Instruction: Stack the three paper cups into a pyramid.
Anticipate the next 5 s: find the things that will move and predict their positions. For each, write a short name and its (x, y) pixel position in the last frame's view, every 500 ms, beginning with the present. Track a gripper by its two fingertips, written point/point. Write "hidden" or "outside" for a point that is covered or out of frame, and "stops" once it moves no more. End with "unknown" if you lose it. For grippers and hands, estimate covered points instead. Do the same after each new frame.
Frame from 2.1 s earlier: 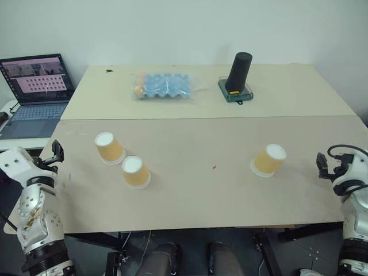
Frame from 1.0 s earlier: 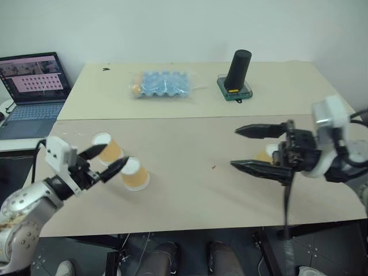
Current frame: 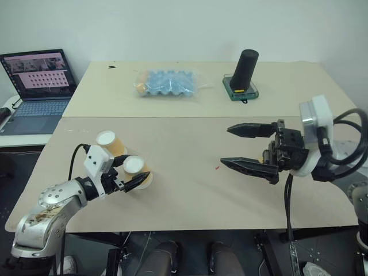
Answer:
yellow paper cup: (139, 172) (138, 171) (139, 167) (162, 156) (209, 154) (215, 161) (214, 162) (214, 162) (217, 163) stops
yellow paper cup: (112, 147) (112, 147) (112, 147) hidden (113, 146) (113, 146) (113, 146) hidden (120, 144) stops
left gripper: (131, 156)/(151, 172) (133, 154)/(150, 169) (137, 150)/(152, 163) (160, 140)/(175, 154) (214, 139)/(222, 157) (222, 145)/(228, 165) (216, 135)/(223, 158) (182, 115)/(197, 136) (106, 126)/(137, 128) (103, 130)/(132, 131) (102, 136)/(130, 136)
right gripper: (220, 159)/(227, 130) (218, 166)/(226, 136) (217, 171)/(226, 142) (220, 168)/(231, 141) (229, 162)/(245, 134) (239, 158)/(257, 131) (239, 156)/(257, 129) (235, 157)/(251, 130) (232, 158)/(246, 132) stops

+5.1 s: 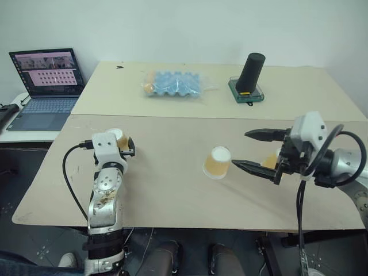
yellow paper cup: (120, 144) (120, 144) (130, 142) (173, 143) (186, 159) (191, 160) (190, 160) (187, 160) stops
left gripper: (102, 137)/(130, 137) (104, 130)/(127, 130) (118, 126)/(136, 128) (174, 124)/(185, 138) (196, 143)/(199, 160) (202, 145)/(204, 162) (201, 145)/(204, 164) (198, 144)/(202, 166) (194, 134)/(198, 159) (181, 133)/(185, 160) (172, 136)/(175, 165)
right gripper: (231, 160)/(244, 134) (231, 160)/(244, 134) (231, 160)/(245, 134) (232, 160)/(247, 135) (236, 159)/(253, 135) (239, 158)/(256, 134) (239, 158)/(257, 133) (238, 158)/(256, 133) (241, 159)/(259, 135) (269, 158)/(290, 136) (290, 164)/(312, 150)

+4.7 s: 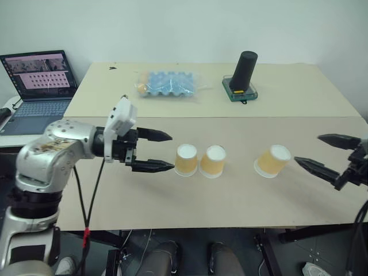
yellow paper cup: (212, 162) (212, 162) (212, 162) (212, 162) (212, 162) (210, 162) (209, 162) (208, 160) stops
yellow paper cup: (272, 162) (271, 161) (271, 161) (268, 159) (268, 159) (258, 133) (225, 132) (204, 143) (200, 141) stops
left gripper: (173, 139)/(175, 166) (172, 134)/(176, 164) (171, 131)/(177, 159) (171, 128)/(178, 156) (171, 128)/(178, 156) (168, 132)/(174, 162) (165, 137)/(172, 167) (164, 139)/(173, 169) stops
right gripper: (294, 158)/(317, 137) (288, 169)/(308, 158) (270, 162)/(289, 152) (263, 156)/(282, 146) (262, 154)/(279, 145) (252, 132)/(271, 114) (222, 135)/(234, 111) (201, 147)/(207, 124) (197, 144)/(202, 121) stops

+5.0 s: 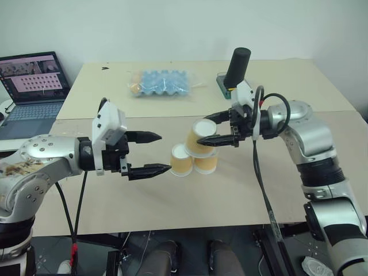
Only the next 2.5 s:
left gripper: (162, 137)/(172, 167) (162, 137)/(172, 166) (163, 136)/(173, 165) (160, 135)/(171, 162) (127, 132)/(147, 147) (60, 140)/(87, 135)
right gripper: (197, 141)/(202, 118) (196, 145)/(203, 117) (199, 143)/(204, 117) (217, 141)/(223, 118) (265, 141)/(278, 127) (286, 139)/(306, 141)

